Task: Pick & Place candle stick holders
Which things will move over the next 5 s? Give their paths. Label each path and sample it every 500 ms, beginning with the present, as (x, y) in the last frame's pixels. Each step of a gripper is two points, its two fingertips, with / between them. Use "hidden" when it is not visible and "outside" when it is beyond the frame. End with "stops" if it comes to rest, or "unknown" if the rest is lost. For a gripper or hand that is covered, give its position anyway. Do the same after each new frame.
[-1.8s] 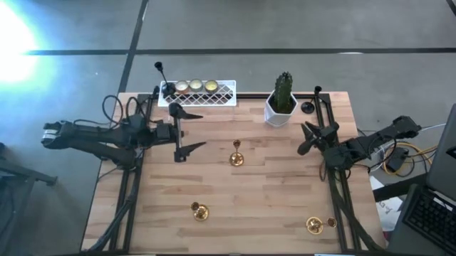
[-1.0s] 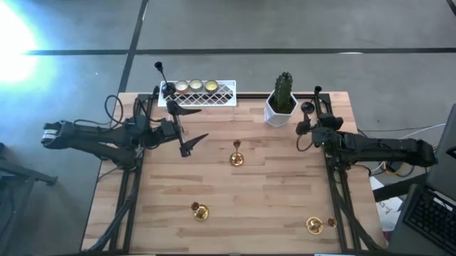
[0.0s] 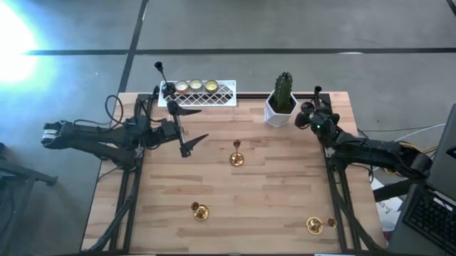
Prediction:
robot's right gripper: (306, 108)/(316, 109) (307, 105)/(317, 105) (304, 101)/(312, 102) (309, 99)/(315, 100) (313, 100)/(314, 100) (303, 100)/(303, 100) (311, 89)/(311, 90) (307, 96)/(315, 98) (308, 94)/(318, 97) (310, 96)/(316, 98) (313, 97)/(314, 97)

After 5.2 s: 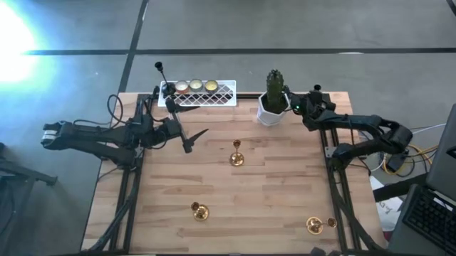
black candlestick holder: (310, 100) (311, 102) (304, 106) (275, 123) (247, 140) (239, 139) (238, 139) (238, 139) (238, 138) (238, 137) (238, 106)
robot's left gripper: (200, 107)/(209, 128) (201, 108)/(209, 129) (202, 110)/(209, 131) (212, 118)/(217, 139) (233, 128)/(232, 151) (242, 127)/(240, 150) (244, 130)/(242, 145) (243, 133)/(243, 139) (243, 135)/(243, 136) (242, 134)/(242, 135) (241, 105)/(241, 105)
robot's right gripper: (313, 96)/(313, 96) (316, 95)/(316, 95) (308, 102)/(308, 102) (270, 123)/(270, 123) (247, 136)/(247, 136) (240, 135)/(240, 135) (240, 134)/(240, 134) (240, 134)/(240, 134) (240, 134)/(240, 134) (245, 137)/(246, 130) (287, 116)/(294, 108)

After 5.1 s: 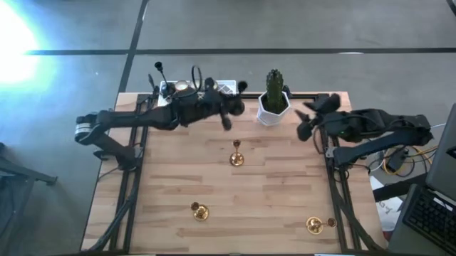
black candlestick holder: (238, 100) (236, 81) (232, 79) (228, 80) stops
robot's left gripper: (241, 96)/(241, 97) (238, 75)/(239, 75) (233, 74)/(233, 74) (228, 76)/(228, 76) (225, 76)/(225, 76) (225, 74)/(225, 74) (227, 74)/(228, 74) (228, 74)/(232, 76) (225, 72)/(234, 78) (225, 75)/(234, 83) (210, 92)/(217, 103)
robot's right gripper: (295, 111)/(302, 104) (308, 112)/(314, 107) (306, 114)/(313, 109) (306, 114)/(312, 109) (306, 113)/(312, 109) (306, 113)/(312, 109) (306, 113)/(312, 110) (306, 113)/(312, 110) (307, 113)/(311, 110) (306, 114)/(311, 110) (304, 117)/(308, 114)

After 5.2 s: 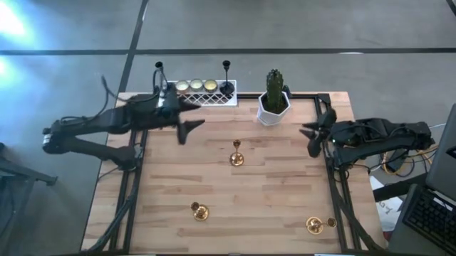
robot's left gripper: (202, 106)/(206, 118) (197, 129)/(197, 143) (200, 130)/(201, 145) (203, 132)/(203, 146) (205, 131)/(205, 146) (206, 133)/(205, 149) stops
robot's right gripper: (300, 128)/(302, 125) (295, 157)/(295, 155) (303, 179)/(303, 179) (338, 197)/(338, 197) (334, 214)/(335, 213) (330, 224)/(335, 219) (329, 226)/(333, 221) (331, 223)/(336, 218) (331, 222)/(336, 218) (332, 223)/(337, 219) (333, 225)/(333, 224)

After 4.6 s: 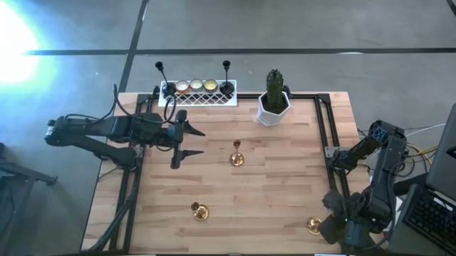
gold candlestick holder: (320, 225) (320, 224) (293, 199) (263, 185) (235, 175) (222, 171) (219, 172) (217, 176) (217, 175) (217, 174) (213, 165)
robot's left gripper: (206, 135)/(204, 151) (206, 137)/(204, 152) (205, 138)/(203, 153) (206, 150)/(201, 165) (207, 153)/(202, 168) (220, 165)/(213, 179) (225, 169)/(218, 182) (226, 174)/(220, 183) (228, 174)/(225, 177) (228, 174)/(228, 175) (224, 167)/(224, 168)
robot's right gripper: (332, 223)/(337, 219) (332, 225)/(333, 224) (309, 203)/(309, 203) (279, 182)/(279, 182) (250, 168)/(250, 168) (236, 164)/(236, 164) (232, 166)/(232, 166) (233, 167)/(233, 167) (233, 167)/(233, 167) (232, 167)/(232, 167) (238, 164)/(238, 164)

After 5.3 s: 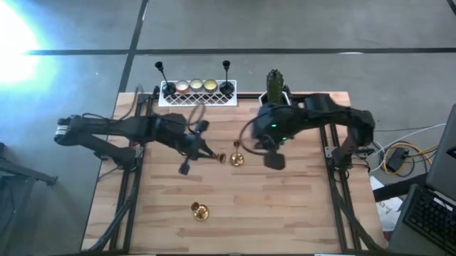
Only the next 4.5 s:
gold candlestick holder: (209, 156) (197, 115) (181, 99) (176, 91) (174, 88) stops
robot's left gripper: (217, 159)/(217, 159) (209, 107)/(209, 108) (181, 86)/(181, 86) (172, 78)/(172, 78) (174, 73)/(175, 73) (173, 77)/(174, 77) (173, 74)/(173, 74) (173, 74)/(173, 74) (173, 74)/(176, 75) (168, 74)/(175, 76)
robot's right gripper: (255, 150)/(255, 150) (284, 138)/(284, 138) (285, 134)/(285, 134) (285, 130)/(285, 130) stops

